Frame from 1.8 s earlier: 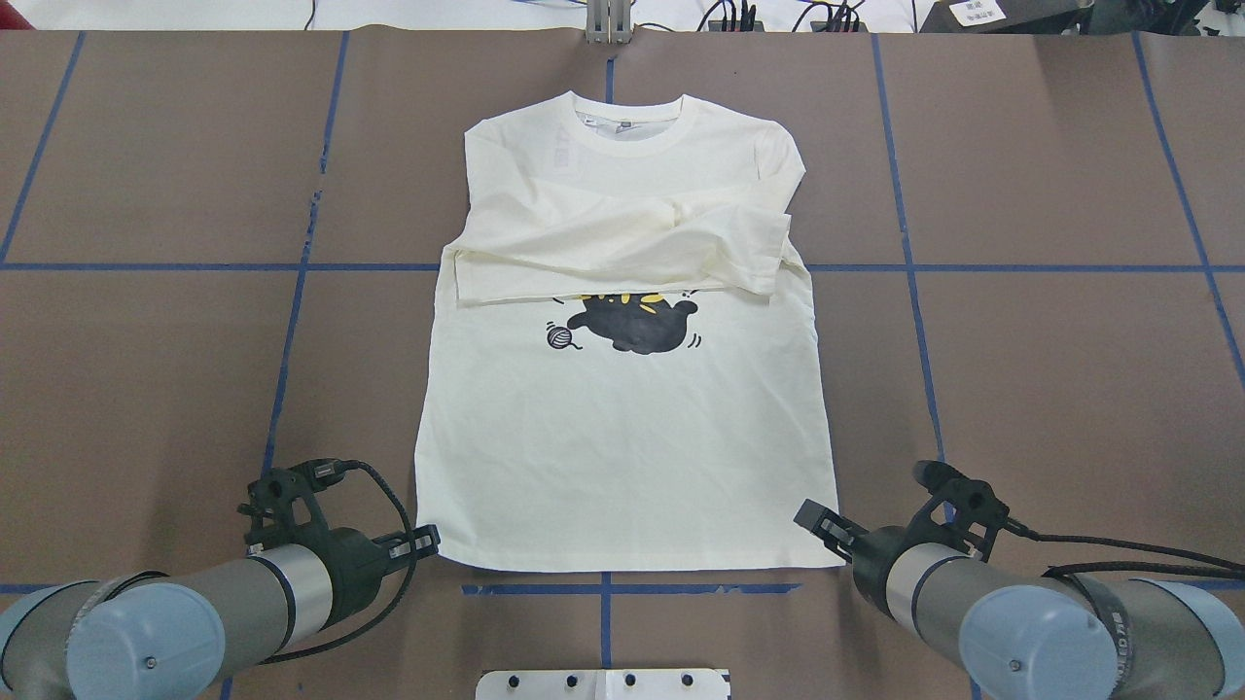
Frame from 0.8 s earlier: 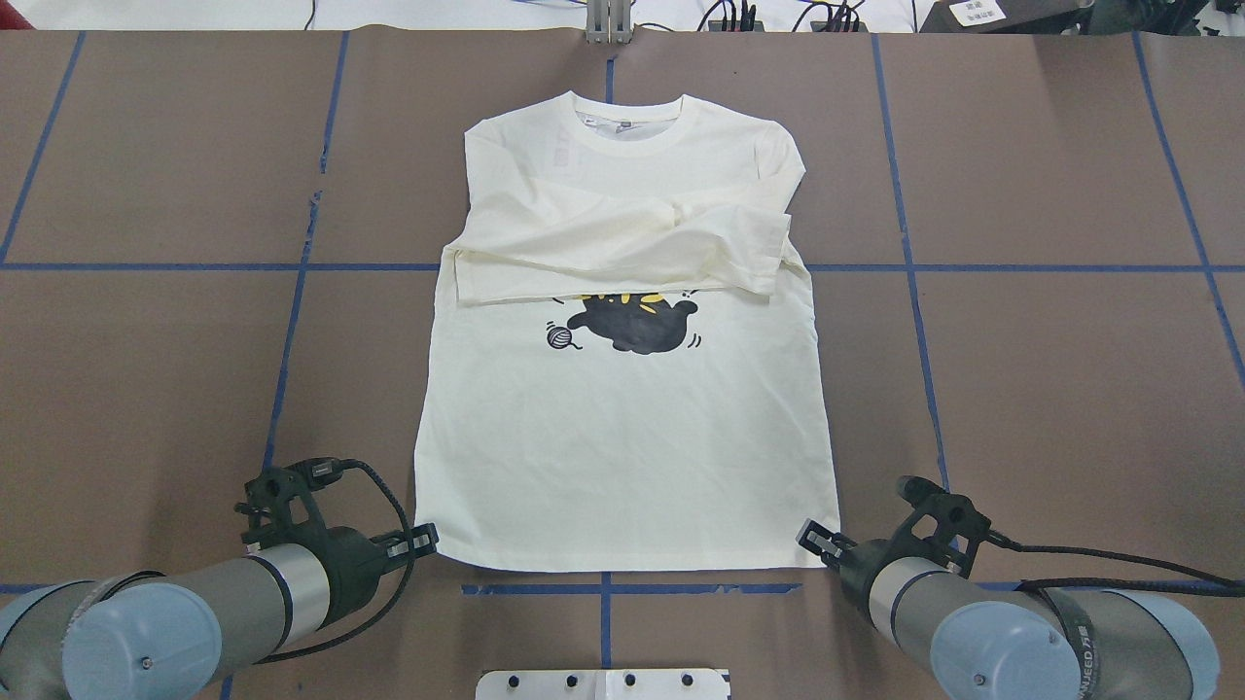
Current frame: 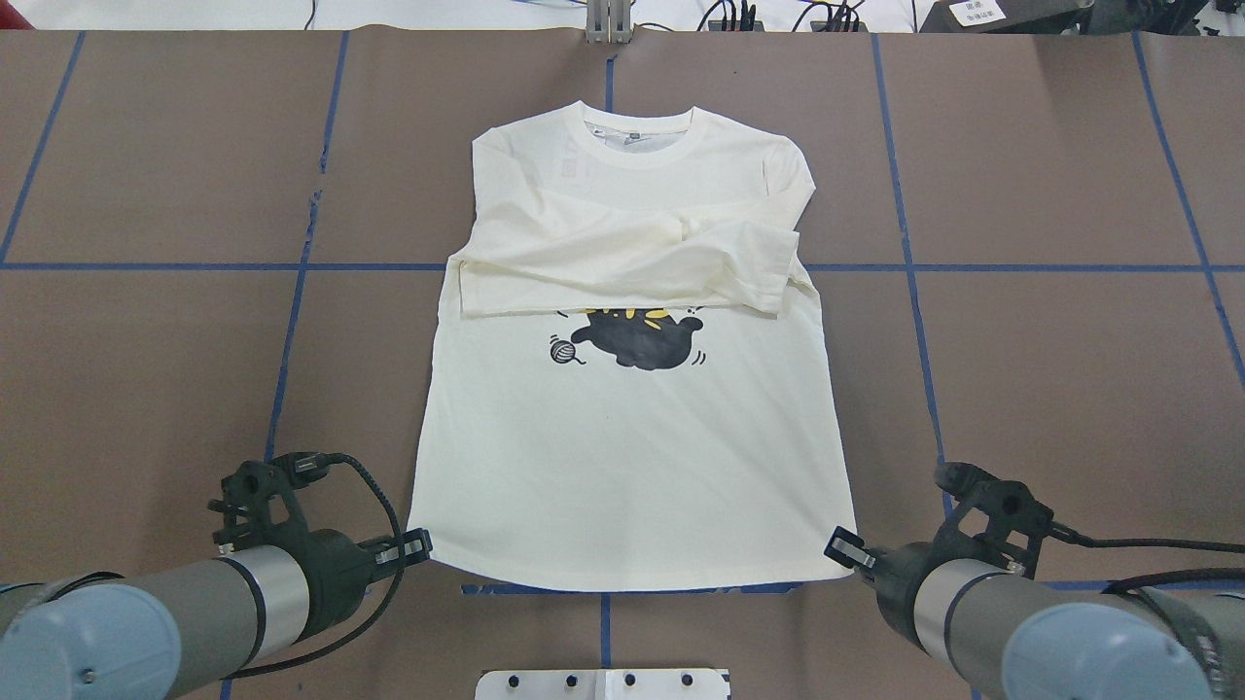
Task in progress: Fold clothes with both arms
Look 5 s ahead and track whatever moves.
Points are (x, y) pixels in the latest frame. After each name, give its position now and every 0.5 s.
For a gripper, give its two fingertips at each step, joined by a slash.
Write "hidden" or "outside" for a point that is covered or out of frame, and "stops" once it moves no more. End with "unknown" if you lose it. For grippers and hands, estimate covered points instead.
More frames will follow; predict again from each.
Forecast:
cream long-sleeved shirt: (632, 364) (625, 451) (626, 391) (617, 353) (620, 346) stops
robot's left gripper: (425, 540)/(427, 540) (332, 596)/(335, 595) (356, 425)/(358, 425) (374, 249)/(376, 249) (423, 214)/(425, 214) (438, 219)/(439, 219) (434, 228)/(455, 228) (372, 286)/(441, 295) (370, 386)/(426, 385) (393, 431)/(438, 428) (411, 434)/(440, 432)
robot's right gripper: (850, 552)/(853, 553) (915, 579)/(917, 580) (910, 451)/(912, 453) (853, 278)/(856, 279) (822, 232)/(824, 233) (822, 247)/(824, 248) (810, 241)/(825, 247) (788, 218)/(849, 232) stops

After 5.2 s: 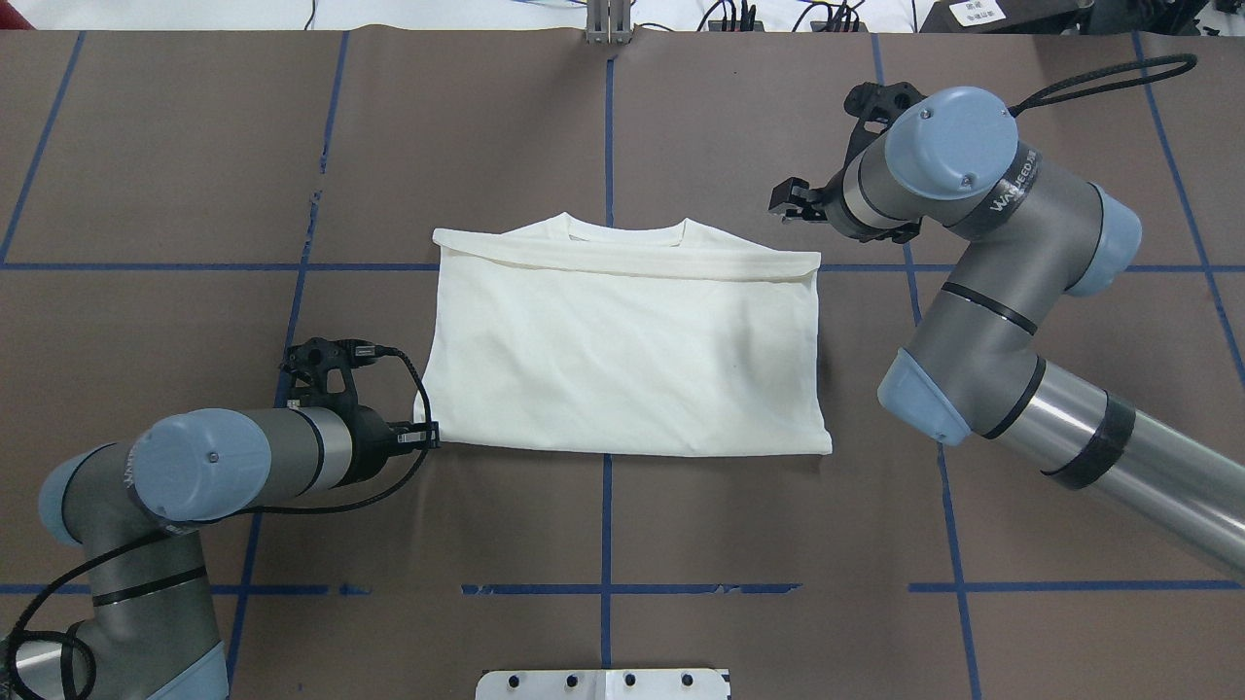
cream long-sleeved shirt: (622, 342) (621, 341) (596, 331) (550, 311) (539, 279) (532, 258) stops
robot's left gripper: (415, 434)/(438, 432) (421, 428)/(421, 428) (377, 360)/(377, 360) (342, 246)/(343, 246) (386, 151)/(387, 151) (391, 110)/(393, 110) (363, 106)/(416, 110) (353, 111)/(418, 117) (354, 111)/(420, 117) (351, 115)/(416, 121) (348, 121)/(413, 126)
robot's right gripper: (788, 217)/(859, 234) (788, 218)/(859, 234) (787, 218)/(858, 235) (785, 216)/(856, 233) (780, 213)/(851, 231) (763, 225)/(834, 245) (700, 235)/(765, 261) (652, 252)/(692, 272) (648, 281)/(681, 296) (646, 295)/(675, 309) (649, 301)/(651, 302)

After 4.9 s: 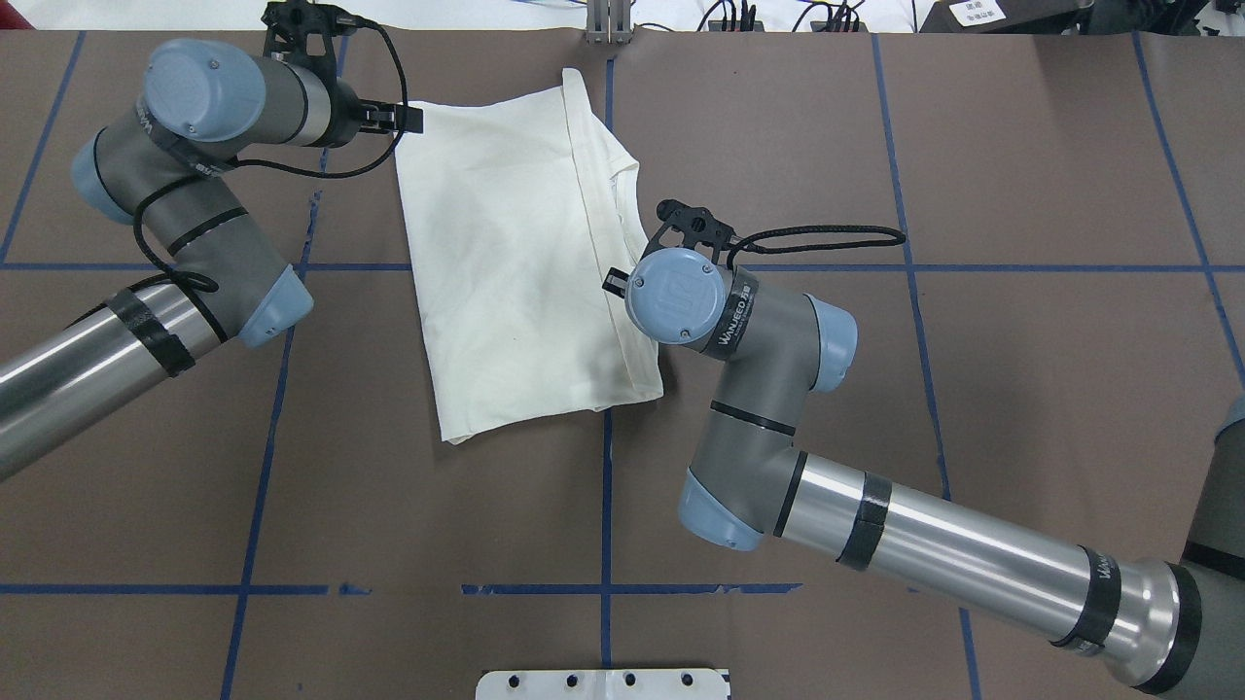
cream long-sleeved shirt: (529, 255) (541, 263) (615, 315) (626, 321) (637, 327) (640, 329) (640, 329) (640, 329) (640, 329) (640, 329) (651, 332)
robot's left gripper: (348, 120)/(414, 126) (347, 125)/(412, 131) (361, 140)/(426, 147) (390, 187)/(454, 190) (415, 244)/(478, 245) stops
robot's right gripper: (648, 301)/(654, 303) (658, 304)/(658, 304) (735, 362)/(735, 362) (753, 388)/(782, 399) (725, 418)/(797, 427) (747, 464)/(818, 437) (729, 503)/(780, 477) (731, 496)/(759, 481) (740, 480)/(741, 479) (774, 453)/(775, 453) (826, 474)/(827, 474)

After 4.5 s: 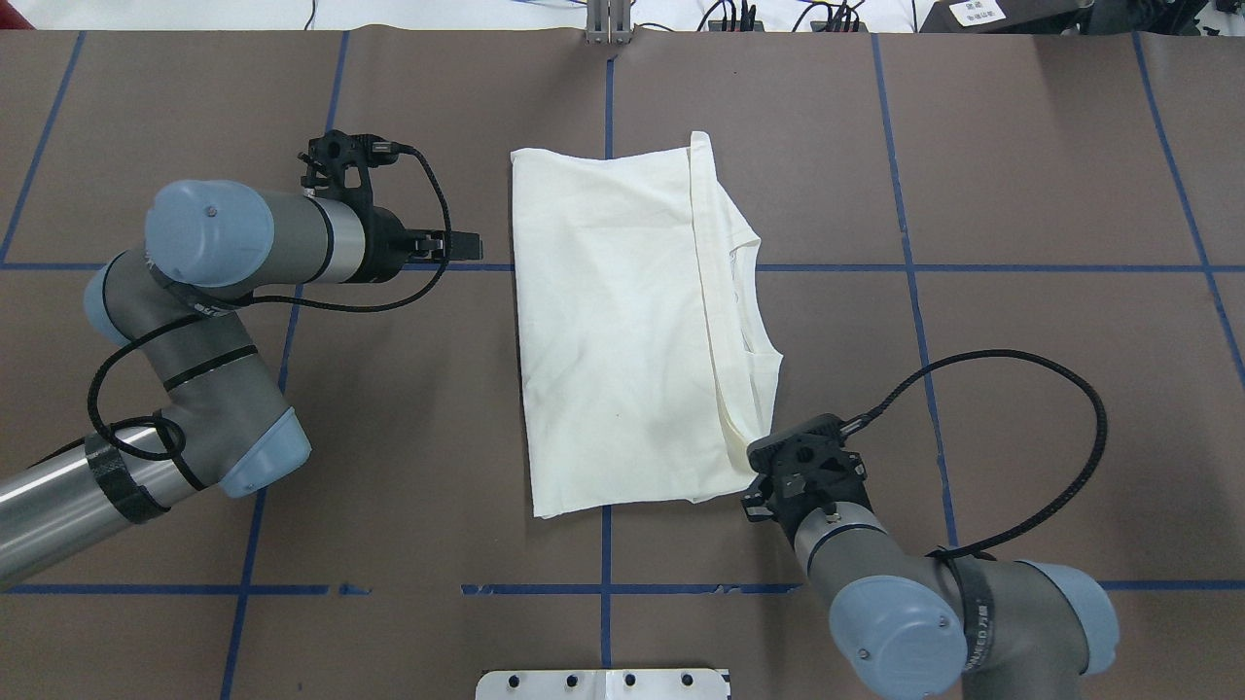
robot's left gripper: (416, 251)/(479, 250) (417, 254)/(480, 253) (418, 255)/(481, 254) (459, 297)/(521, 286) (509, 434)/(566, 407) (533, 502)/(571, 476) (554, 531)/(593, 506) (565, 533)/(600, 510) (565, 531)/(600, 509) stops
robot's right gripper: (778, 453)/(779, 453) (827, 476)/(827, 475) (792, 484)/(839, 482) (750, 436)/(819, 445) (793, 376)/(853, 401) (806, 358)/(865, 388) stops

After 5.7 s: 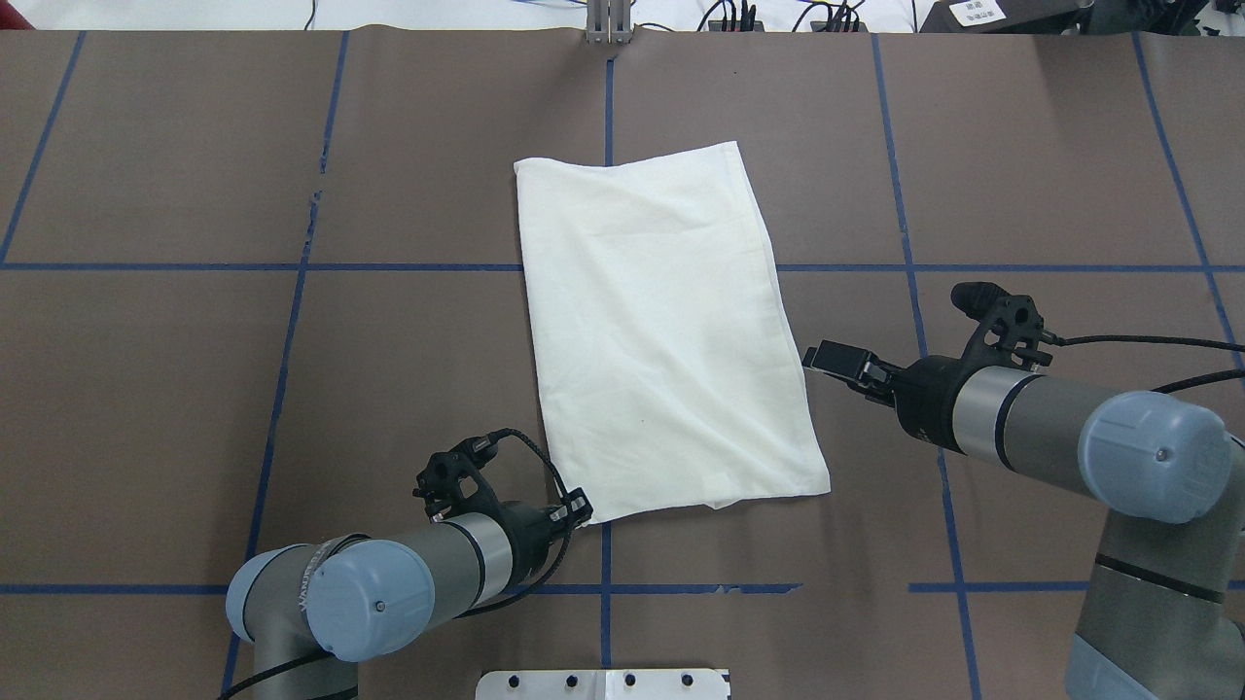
cream long-sleeved shirt: (663, 336) (663, 336) (663, 336) (663, 336) (663, 336) (663, 336) (663, 336) (663, 336) (657, 336) (647, 346) (639, 364)
robot's left gripper: (576, 516)/(590, 507) (584, 508)/(586, 507) (588, 506)/(590, 505) (588, 505)/(590, 504) (588, 505)/(590, 504) (589, 504)/(590, 503) (588, 504)/(589, 503) (588, 504)/(590, 503) (584, 489)/(586, 488) (559, 495)/(562, 494) (540, 513)/(543, 512)
robot's right gripper: (807, 357)/(865, 387) (805, 356)/(857, 393) (769, 378)/(813, 419) (725, 428)/(771, 470) (720, 460)/(763, 504) (722, 460)/(762, 504) (712, 462)/(750, 504) (723, 472)/(730, 480) (721, 462)/(723, 464) (709, 458)/(711, 460) (721, 499)/(723, 502)

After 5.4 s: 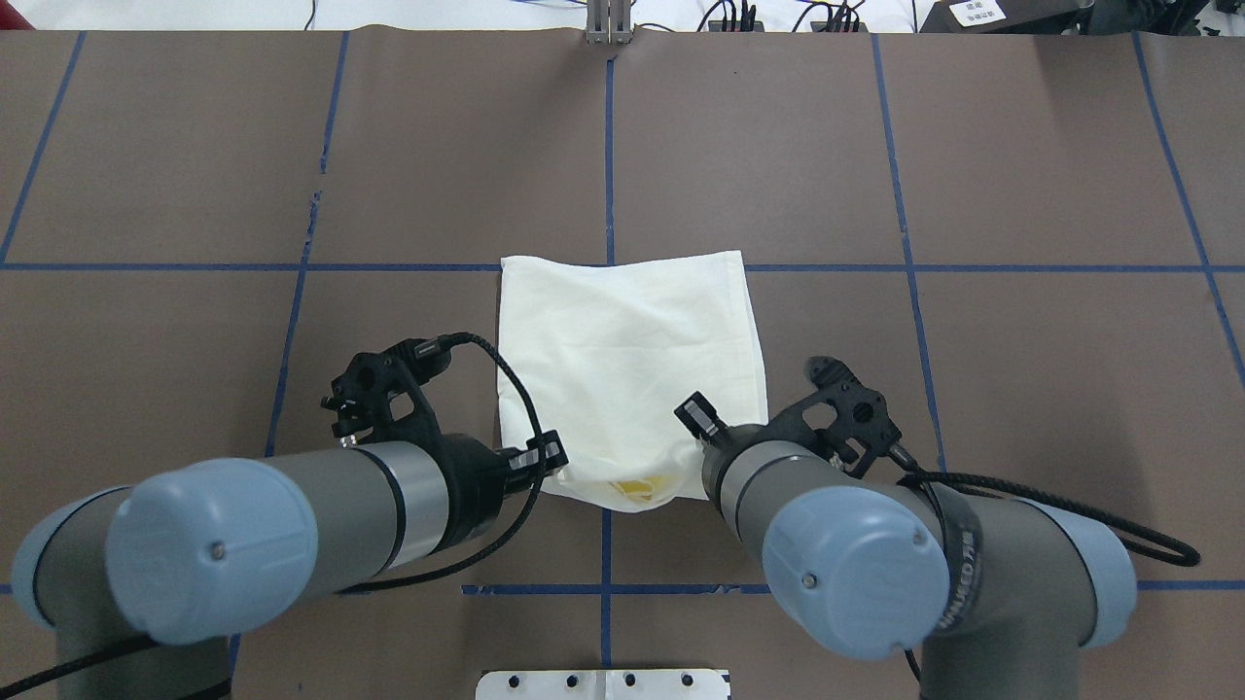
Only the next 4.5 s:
cream long-sleeved shirt: (632, 377) (634, 368) (636, 355) (636, 343) stops
robot's left gripper: (549, 463)/(551, 462) (551, 376)/(553, 375) (558, 321)/(560, 320) (549, 297)/(551, 296) (539, 296)/(541, 295) (539, 289)/(545, 288) (488, 258)/(551, 252) (467, 244)/(537, 241) stops
robot's right gripper: (709, 437)/(711, 440) (697, 343)/(699, 344) (679, 310)/(681, 312) (688, 296)/(690, 297) (692, 294)/(694, 296) (684, 289)/(692, 295) (644, 280)/(695, 307) (625, 308)/(691, 326) (622, 337)/(690, 346) (628, 344)/(694, 352)

